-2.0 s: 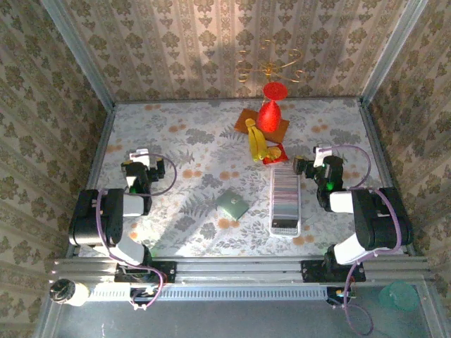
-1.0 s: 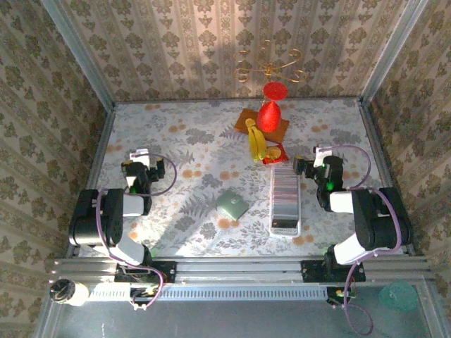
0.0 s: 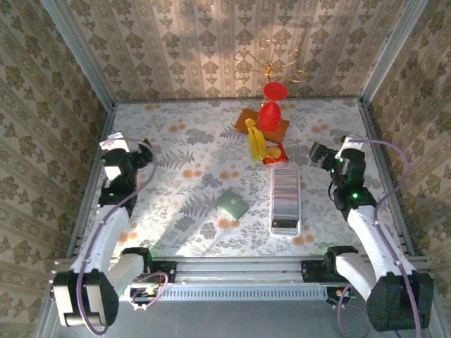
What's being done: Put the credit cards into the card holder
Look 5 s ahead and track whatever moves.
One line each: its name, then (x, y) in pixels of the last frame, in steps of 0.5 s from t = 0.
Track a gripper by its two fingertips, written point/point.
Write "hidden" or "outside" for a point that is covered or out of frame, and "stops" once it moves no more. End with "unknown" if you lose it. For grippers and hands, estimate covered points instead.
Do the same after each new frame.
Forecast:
green card holder: (233, 204) (233, 204) (233, 204) (233, 204) (233, 204) (233, 204) (233, 203) (233, 201) (235, 199) (237, 192) (240, 190)
robot's left gripper: (115, 150)/(141, 141) (126, 186)/(140, 166) (173, 206)/(190, 191) (202, 214)/(214, 205) (216, 205)/(223, 199) (220, 208)/(226, 202) (224, 205)/(229, 200) (228, 200)/(230, 198) (230, 196)/(230, 196) (233, 179)/(233, 179) (236, 185)/(236, 185)
robot's right gripper: (319, 144)/(344, 151) (308, 156)/(331, 165) (259, 178)/(276, 173) (246, 195)/(252, 192) (241, 200)/(244, 199) (243, 205)/(245, 204) (243, 206)/(245, 205) (243, 206)/(245, 205) (241, 199)/(248, 197) (242, 183)/(254, 182) (242, 183)/(253, 183)

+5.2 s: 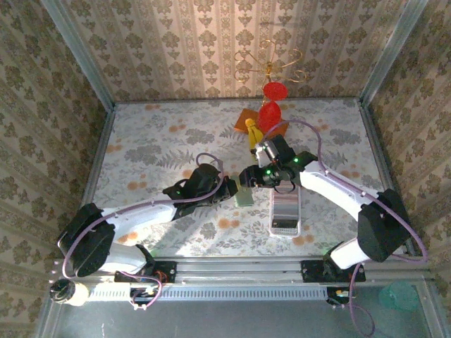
green card holder: (241, 191) (244, 192) (242, 192) (239, 194) (239, 193) (237, 196) (232, 202) (228, 207) (225, 207) stops
robot's left gripper: (237, 186)/(237, 186) (239, 186)/(239, 186) (238, 186)/(238, 186) (236, 189)/(236, 189) (235, 189)/(235, 189) (234, 190)/(234, 190) (223, 199)/(229, 195) (205, 204)/(220, 197) (213, 199)/(227, 191) (214, 202)/(224, 196) (212, 205)/(220, 200)
robot's right gripper: (241, 183)/(252, 183) (243, 188)/(252, 188) (244, 190)/(253, 190) (250, 192)/(254, 191) (251, 192)/(261, 192) (252, 194)/(252, 194) (247, 197)/(247, 197) (240, 200)/(240, 200) stops

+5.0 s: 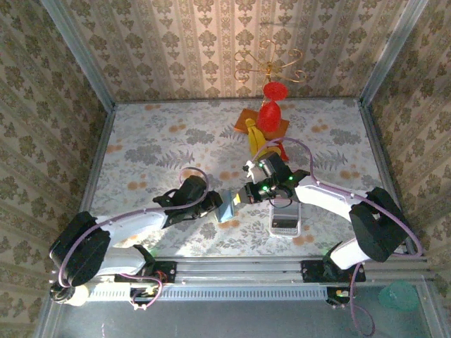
robot's left gripper: (212, 204)/(220, 200) (204, 210)/(209, 206) (203, 214)/(207, 212) (206, 211)/(214, 207) (209, 208)/(212, 206) (207, 212)/(209, 212) (207, 213)/(208, 213) (208, 213)/(208, 213) (211, 212)/(212, 212) stops
robot's right gripper: (238, 199)/(238, 199) (245, 201)/(245, 201) (249, 204)/(251, 204) (246, 194)/(258, 190) (238, 202)/(247, 199) (229, 207)/(237, 204) (228, 208)/(237, 206) (228, 210)/(236, 207) (224, 212)/(233, 210) (216, 207)/(222, 205) (212, 197)/(219, 195)

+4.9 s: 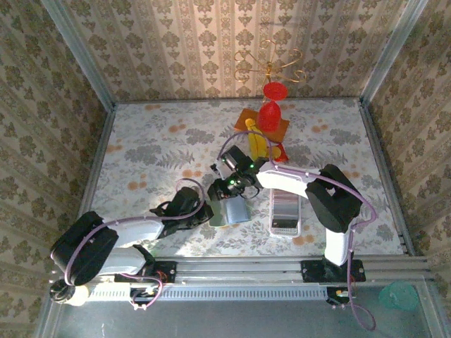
robot's left gripper: (212, 212)/(212, 212) (214, 210)/(214, 210) (214, 210)/(215, 210) (215, 210)/(215, 210) (217, 209)/(217, 209) (220, 208)/(220, 208) (221, 208)/(221, 208) (218, 209)/(222, 207) (192, 205)/(202, 202) (226, 199)/(229, 198) (225, 210)/(225, 210)
robot's right gripper: (210, 199)/(216, 198) (232, 206)/(241, 203) (236, 207)/(246, 203) (232, 209)/(242, 205) (230, 206)/(240, 202) (228, 204)/(242, 200) (227, 204)/(246, 198) (230, 200)/(251, 194) (236, 196)/(251, 192) (244, 193)/(252, 190) (257, 194)/(265, 187)

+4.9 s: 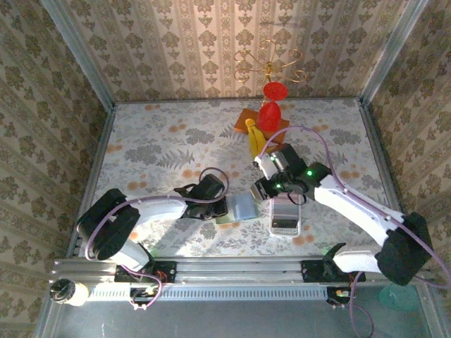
green card holder: (235, 208) (231, 206) (224, 206) stops
black credit card: (285, 223) (285, 223) (285, 223) (285, 223) (285, 223) hidden hidden hidden hidden (282, 216) (258, 196)
robot's left gripper: (225, 210)/(225, 210) (220, 207)/(221, 207) (212, 207)/(215, 206) (215, 201)/(216, 200) (211, 210)/(211, 210) (207, 209)/(207, 209) (207, 210)/(207, 210) (206, 209)/(206, 209) (204, 207)/(204, 207) (203, 206)/(208, 204) (206, 204)/(208, 203)
robot's right gripper: (254, 191)/(262, 185) (277, 214)/(280, 197) (283, 217)/(284, 193) (285, 223)/(283, 198) (283, 222)/(280, 199) (284, 221)/(282, 209) (284, 218)/(283, 213) (285, 217)/(285, 213) (287, 216)/(287, 216) (286, 215)/(286, 215) (262, 194)/(262, 194)

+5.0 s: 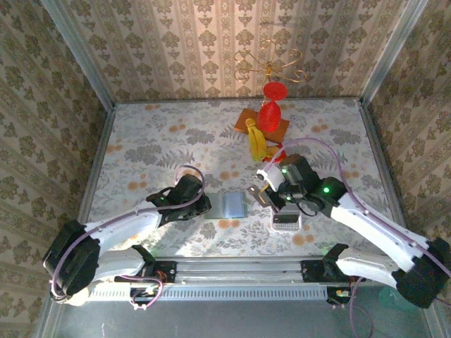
black credit card: (258, 196) (244, 192) (237, 194) (234, 198) (231, 201) stops
robot's left gripper: (206, 204)/(208, 203) (203, 207)/(207, 204) (205, 211)/(210, 209) (205, 216)/(209, 214) (206, 216)/(210, 214) (204, 214)/(209, 212) (205, 216)/(208, 214) (209, 214)/(212, 213) stops
robot's right gripper: (261, 194)/(261, 194) (245, 190)/(245, 190) (240, 197)/(240, 197) (236, 197)/(236, 197) (233, 200)/(233, 200) (232, 201)/(232, 201) stops

